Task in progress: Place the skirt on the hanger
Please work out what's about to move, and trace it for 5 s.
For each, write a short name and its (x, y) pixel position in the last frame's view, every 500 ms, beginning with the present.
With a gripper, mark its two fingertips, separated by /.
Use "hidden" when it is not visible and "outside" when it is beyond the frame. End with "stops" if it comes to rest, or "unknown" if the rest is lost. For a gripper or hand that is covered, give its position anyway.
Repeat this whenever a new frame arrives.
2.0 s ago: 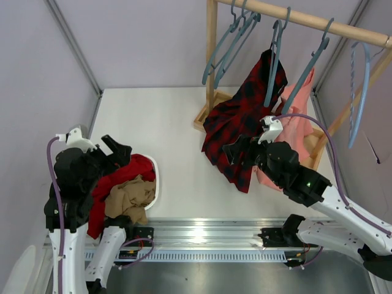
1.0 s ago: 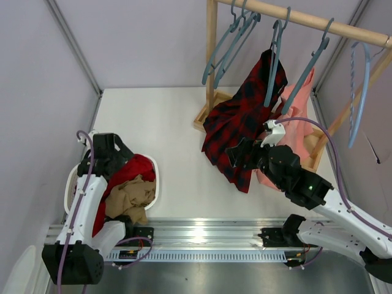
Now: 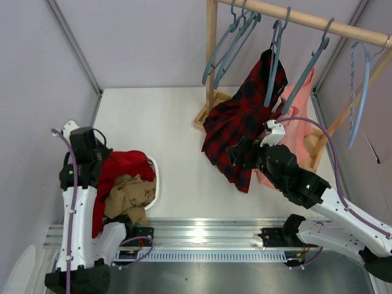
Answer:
red skirt: (112, 181) (96, 156) (126, 134) (149, 162) (152, 167) (152, 167) (152, 167) (157, 168) (175, 171) (185, 174) (185, 175)
white laundry basket: (111, 186) (111, 186) (111, 186) (111, 186) (111, 186) (111, 186) (111, 186) (113, 186) (120, 183) (125, 182) (126, 182)
brown garment: (130, 198) (130, 195) (124, 195) (123, 195) (123, 195) (123, 195) (123, 195) (124, 194) (128, 190) (133, 187) (134, 187)
robot's left gripper: (103, 149)/(103, 149) (75, 82)/(75, 82) (114, 59)/(114, 59) (135, 129)/(135, 129) (126, 151)/(126, 151) (126, 154)/(126, 154) (124, 155)/(124, 155) (107, 144)/(131, 145) (141, 115)/(163, 122) (166, 133)/(185, 140) (183, 139)/(187, 141)
robot's right gripper: (228, 149)/(248, 148) (228, 148)/(248, 148) (225, 149)/(244, 147) (208, 152)/(227, 147) (191, 155)/(207, 158) (184, 145)/(193, 156) (175, 150)/(177, 154) (185, 152)/(185, 152) (210, 144)/(210, 144) (223, 156)/(223, 156) (224, 158)/(224, 158)

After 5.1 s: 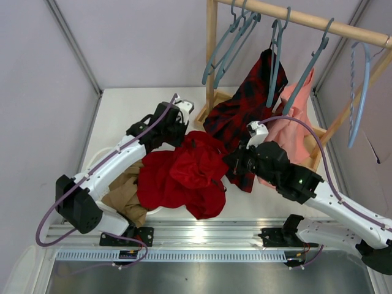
red skirt: (186, 175) (197, 146) (234, 123) (231, 184) (228, 193) stops
blue-grey plastic hanger: (225, 42) (225, 42) (225, 42) (229, 42) (232, 42) stops
white laundry basket: (126, 182) (126, 182) (126, 182) (126, 182) (126, 182) (125, 182) (116, 184) (103, 187) stops
brown garment: (134, 187) (135, 187) (138, 186) (138, 186) (138, 186) (138, 186) (131, 186) (119, 185) stops
robot's left gripper: (183, 139)/(184, 139) (165, 89)/(165, 89) (201, 85)/(201, 85) (190, 154)/(190, 154) (160, 164)/(180, 162) (167, 171)/(181, 170) (160, 172)/(164, 171) (141, 162)/(159, 157) (184, 150)/(199, 150) (215, 169)/(229, 168) (202, 166)/(214, 164)
robot's right gripper: (224, 157)/(224, 157) (222, 121)/(222, 121) (297, 99)/(297, 99) (258, 165)/(258, 165) (260, 168)/(260, 168) (265, 170)/(265, 170) (259, 169)/(259, 169) (255, 169)/(255, 169) stops

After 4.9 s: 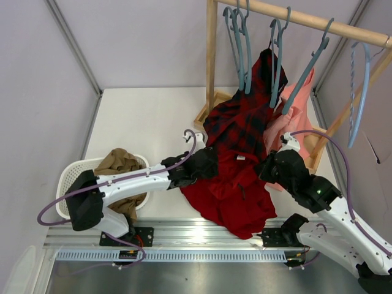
robot's left gripper: (204, 169)/(217, 167) (199, 164)/(210, 162) (198, 160)/(207, 158) (202, 158)/(209, 157) (204, 155)/(204, 155) (217, 160)/(217, 160) (203, 171)/(203, 171) (193, 170)/(193, 170) (190, 171)/(190, 171) stops
robot's right gripper: (255, 167)/(255, 167) (255, 168)/(255, 168) (255, 168)/(255, 168) (255, 167)/(255, 167) (255, 166)/(255, 166) (255, 166)/(255, 166) (251, 170)/(256, 170) (220, 169)/(232, 163) (184, 87)/(205, 85) (231, 57)/(253, 59) (255, 48)/(271, 51)

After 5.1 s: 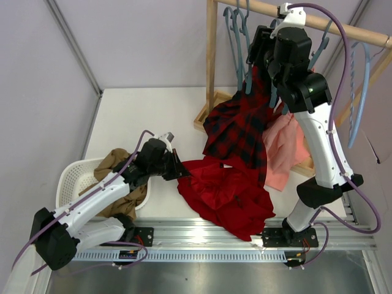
blue-grey plastic hanger: (246, 45) (248, 44) (250, 43) (253, 42) (269, 45) (277, 55) (295, 90) (248, 144) (236, 166) (236, 176) (234, 183)
robot's right gripper: (252, 47)/(268, 49) (245, 51)/(258, 51) (251, 52)/(254, 52) (254, 48)/(256, 48) (273, 42)/(276, 42) (285, 61)/(288, 62) (318, 113)/(320, 113) (262, 166)/(262, 165) (254, 175)/(255, 174) (258, 184)/(258, 183) (256, 188)/(257, 187)

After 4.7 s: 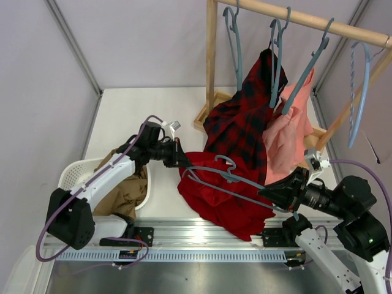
blue-grey plastic hanger: (236, 184) (232, 183) (229, 180) (225, 177) (222, 175) (220, 175) (217, 175) (215, 174) (216, 173) stops
robot's right gripper: (258, 189)/(259, 188) (253, 186)/(253, 185) (251, 185)/(251, 183) (245, 178)/(245, 177) (240, 176)/(240, 175) (238, 175)/(239, 174) (233, 173)/(234, 171) stops

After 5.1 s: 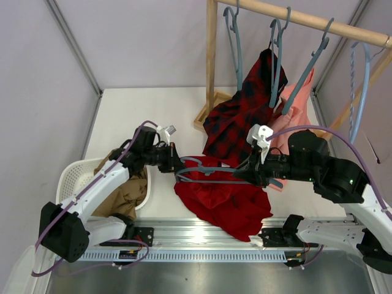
blue-grey plastic hanger: (219, 173) (219, 173) (210, 175) (208, 177) (209, 176) (213, 176) (212, 179) (212, 178) (214, 180) (209, 189) (202, 184)
robot's right gripper: (233, 172)/(234, 171) (234, 171)/(234, 169) (225, 171)/(226, 169) (218, 179)/(218, 177) (224, 174)/(224, 172) (229, 174)/(230, 171) (224, 179)/(224, 177) (227, 175)/(227, 173) (232, 173)/(232, 171) (232, 187)/(232, 185) (229, 180)/(230, 178)

